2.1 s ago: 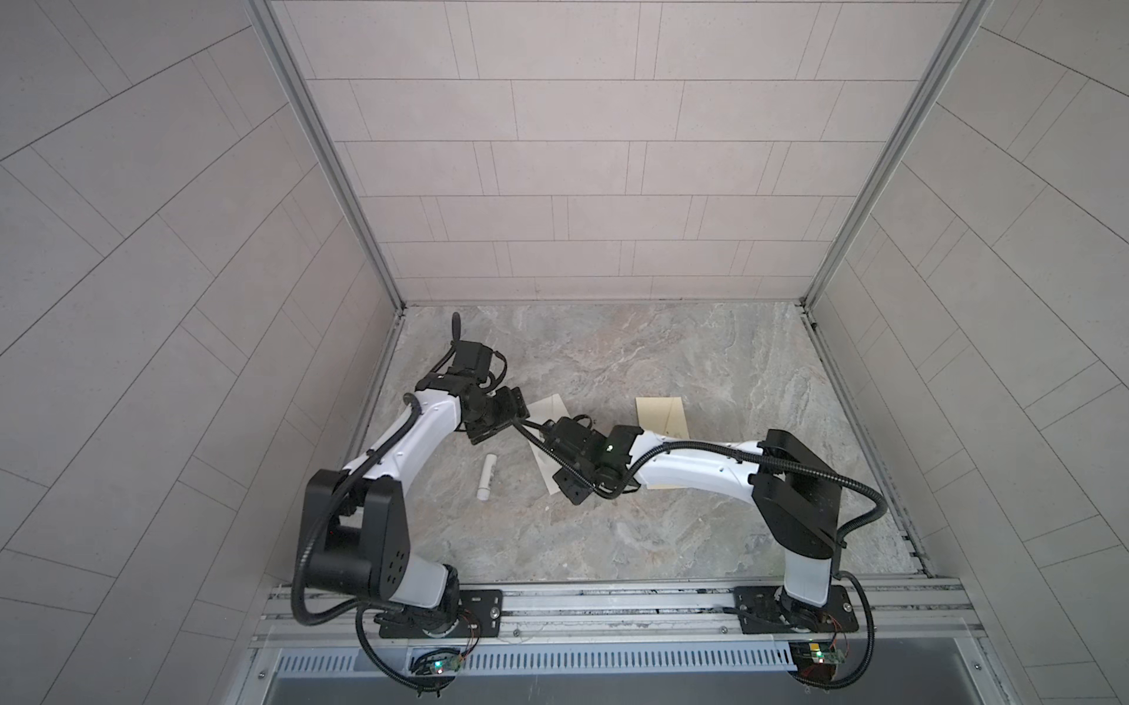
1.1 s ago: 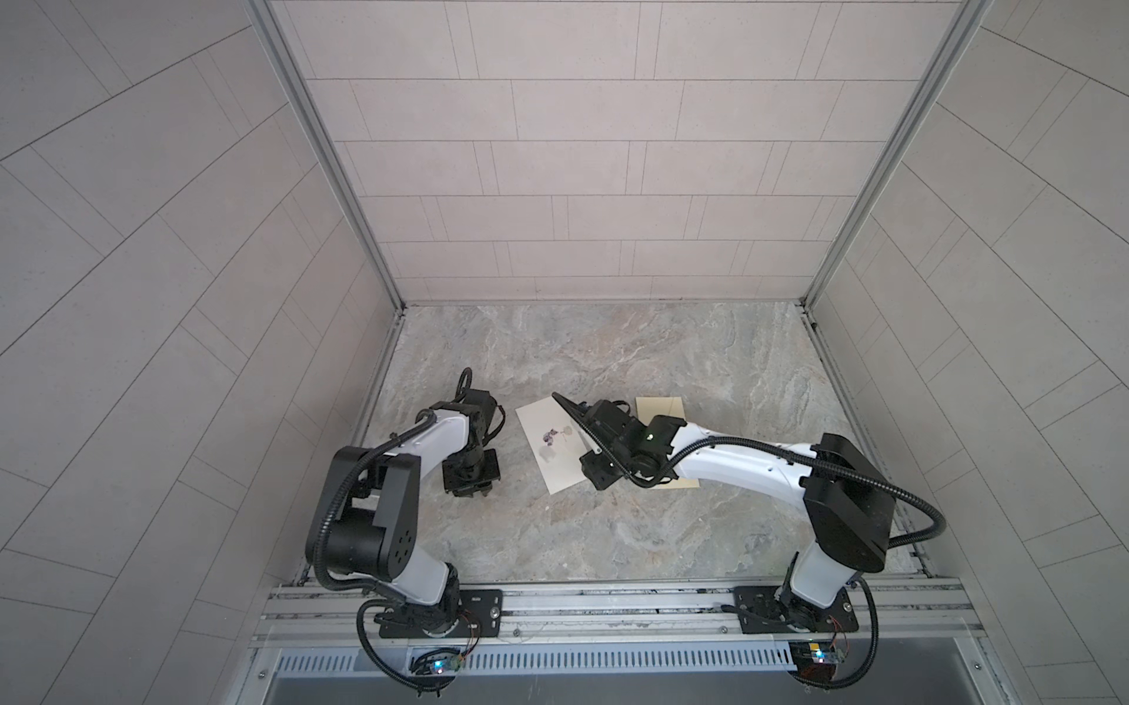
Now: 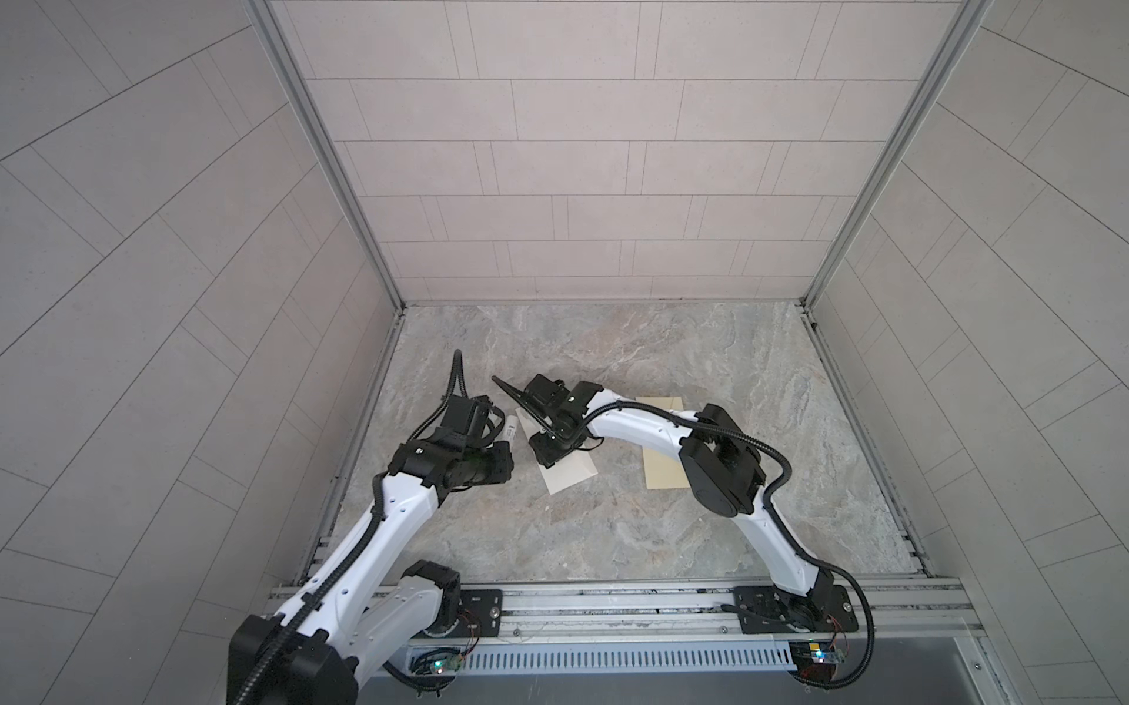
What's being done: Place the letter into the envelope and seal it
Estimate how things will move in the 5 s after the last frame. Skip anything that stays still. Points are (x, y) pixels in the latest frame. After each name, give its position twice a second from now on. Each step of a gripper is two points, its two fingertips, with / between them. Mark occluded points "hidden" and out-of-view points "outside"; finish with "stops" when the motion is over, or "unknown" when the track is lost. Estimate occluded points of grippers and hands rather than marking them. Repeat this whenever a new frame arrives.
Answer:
white glue stick: hidden hidden hidden (575, 481) hidden hidden (591, 434) (586, 430) (592, 428) (616, 425) (630, 423)
left gripper: (485, 476)/(505, 471) (490, 476)/(508, 471) (513, 469)/(531, 465) (535, 475)/(554, 478) (552, 470)/(570, 475) (566, 456)/(583, 461) (579, 437)/(596, 441) (576, 429)/(593, 435) (584, 426)/(601, 433) (607, 422)/(624, 429) (621, 418)/(639, 427)
right gripper: (545, 465)/(533, 446) (542, 458)/(529, 439) (595, 409)/(587, 395) (602, 428)/(595, 415) (615, 445)/(606, 434) (631, 460)/(620, 452) (647, 478)/(633, 472) (635, 465)/(619, 462) (638, 447)/(620, 442) (672, 434)/(660, 428) (689, 459)/(674, 453)

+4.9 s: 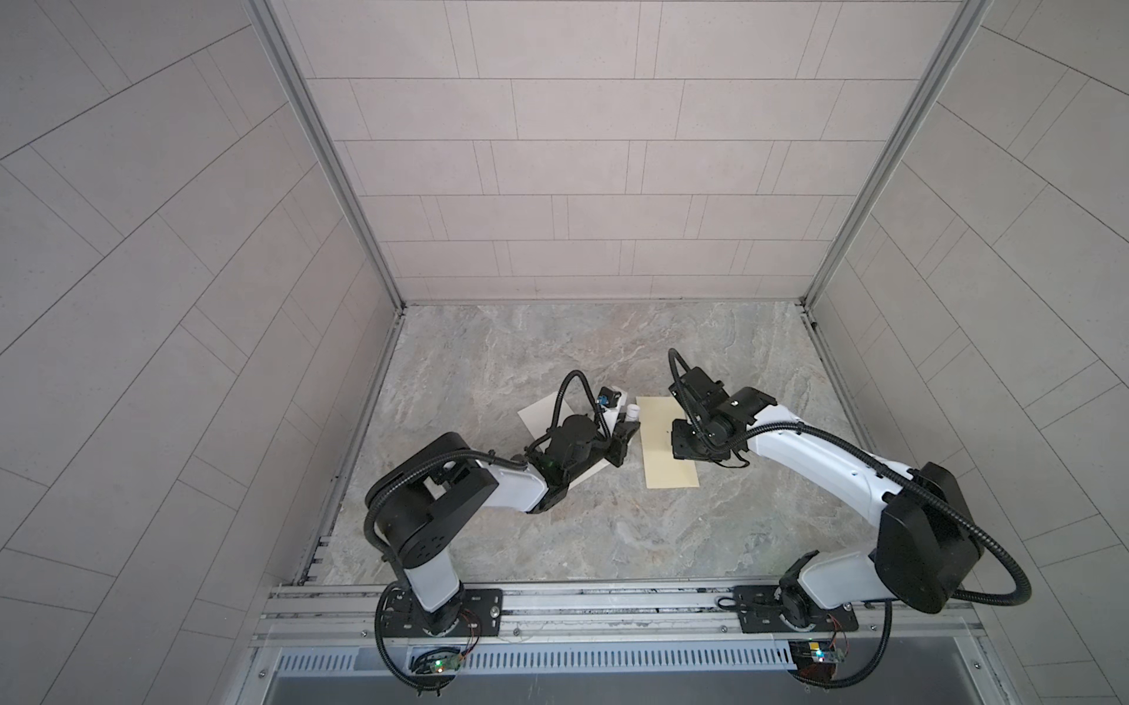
white glue stick: (630, 421) (630, 429) (630, 434) (630, 436) (630, 437) (630, 437) (630, 437) (628, 437) (626, 437) hidden (635, 446)
left gripper: (621, 416)/(639, 425) (622, 425)/(639, 434) (623, 431)/(639, 440) (623, 433)/(639, 442) (623, 434)/(639, 442) (623, 434)/(639, 442) (623, 434)/(639, 442) (621, 434)/(638, 442) (616, 433)/(634, 445) (605, 429)/(627, 445) (585, 417)/(612, 431)
right gripper: (688, 458)/(674, 453) (691, 460)/(677, 454) (692, 460)/(677, 455) (677, 458)/(666, 449) (656, 447)/(648, 436) (639, 435)/(632, 424) (637, 437)/(630, 427) (635, 438)/(628, 427) (632, 443)/(622, 433) (629, 448)/(614, 442) (638, 433)/(621, 429)

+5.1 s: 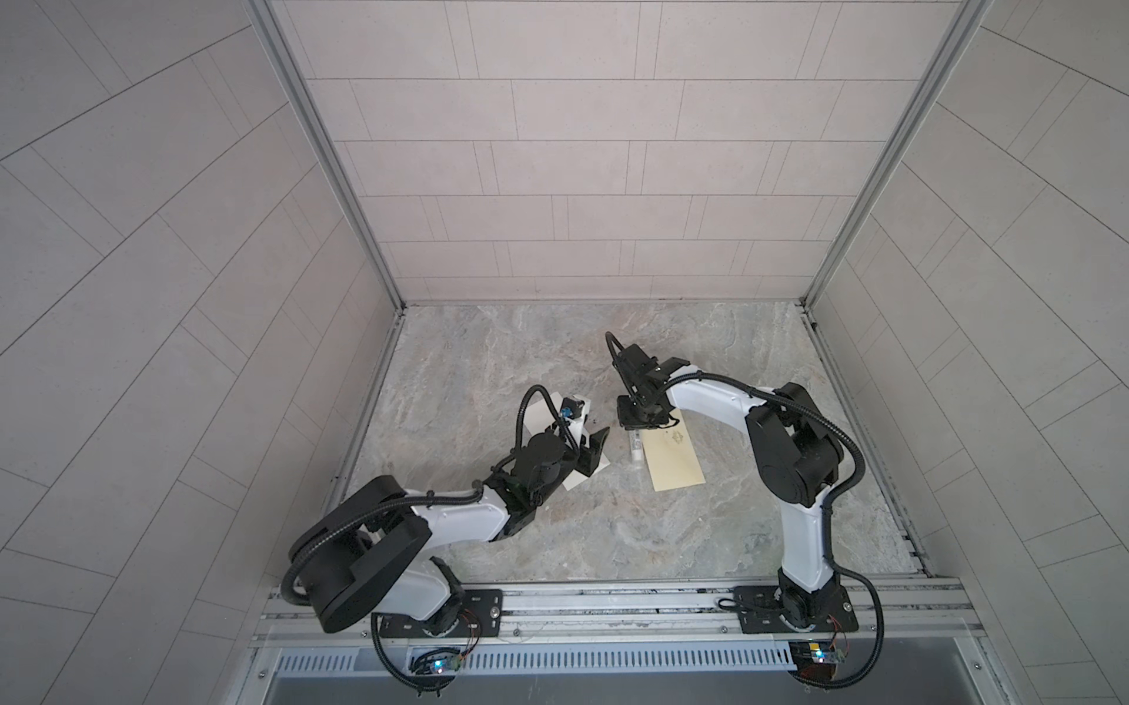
white letter card: (564, 441) (564, 441) (564, 441) (564, 442) (569, 453) (571, 454) stops
left gripper: (580, 414)/(609, 428) (520, 421)/(542, 430) (520, 430)/(538, 437) (510, 430)/(527, 435) (513, 434)/(531, 436) (507, 431)/(528, 433) (488, 424)/(511, 426) (468, 417)/(494, 419) (447, 396)/(483, 393) (430, 406)/(482, 400) (427, 405)/(483, 398)
right gripper: (640, 430)/(623, 427) (621, 425)/(605, 423) (573, 434)/(558, 434) (563, 441)/(549, 439) (569, 450)/(555, 452) (587, 440)/(571, 441) (626, 422)/(610, 420) (665, 404)/(649, 400) (762, 412)/(731, 407) (783, 411)/(742, 408) (777, 405)/(729, 403)

